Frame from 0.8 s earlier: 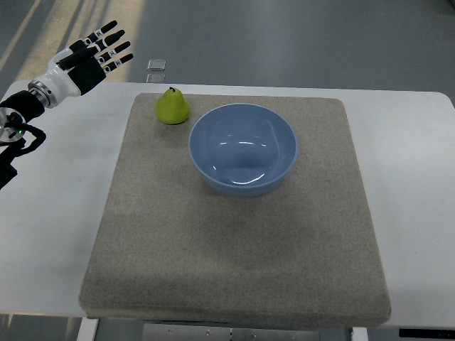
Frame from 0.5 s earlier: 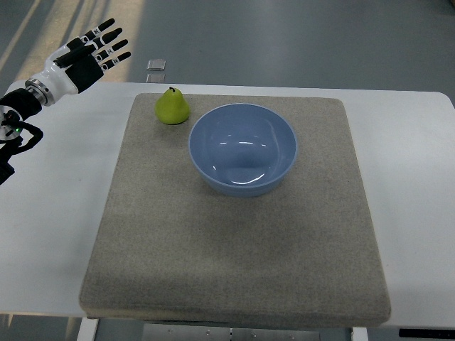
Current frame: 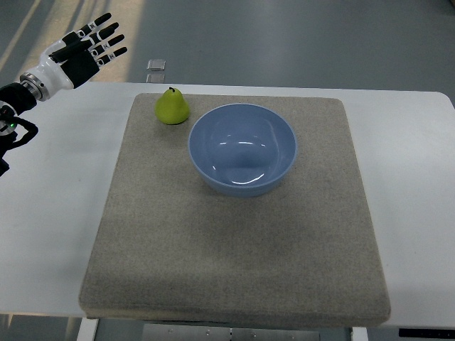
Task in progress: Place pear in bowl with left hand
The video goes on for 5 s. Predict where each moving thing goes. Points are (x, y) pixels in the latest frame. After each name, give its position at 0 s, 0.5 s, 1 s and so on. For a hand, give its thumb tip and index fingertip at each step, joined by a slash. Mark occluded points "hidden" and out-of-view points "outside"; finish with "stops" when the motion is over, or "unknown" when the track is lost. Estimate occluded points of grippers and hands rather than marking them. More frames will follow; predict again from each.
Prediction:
green pear: (172, 108) (172, 108) (172, 108) (172, 108) (172, 108) (173, 109) (172, 111) (169, 112) (171, 85) (204, 104) (230, 140)
black and white robot hand: (118, 24)/(110, 14) (134, 51)/(130, 22) (146, 83)/(150, 36) (137, 97)/(154, 50) (150, 116)/(171, 72) (160, 131)/(184, 89) (165, 136)/(187, 98) (167, 134)/(184, 103) (168, 108)/(187, 75) (195, 128)/(225, 96) (219, 162)/(254, 134)

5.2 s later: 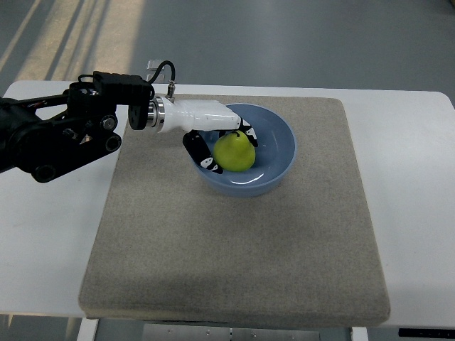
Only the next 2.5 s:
green pear: (234, 151) (236, 162) stops
black and white robot hand: (222, 172)/(257, 146) (222, 158)/(269, 108) (219, 110)/(246, 46) (193, 88)/(210, 40) (167, 65)/(174, 34) (146, 47)/(145, 29)

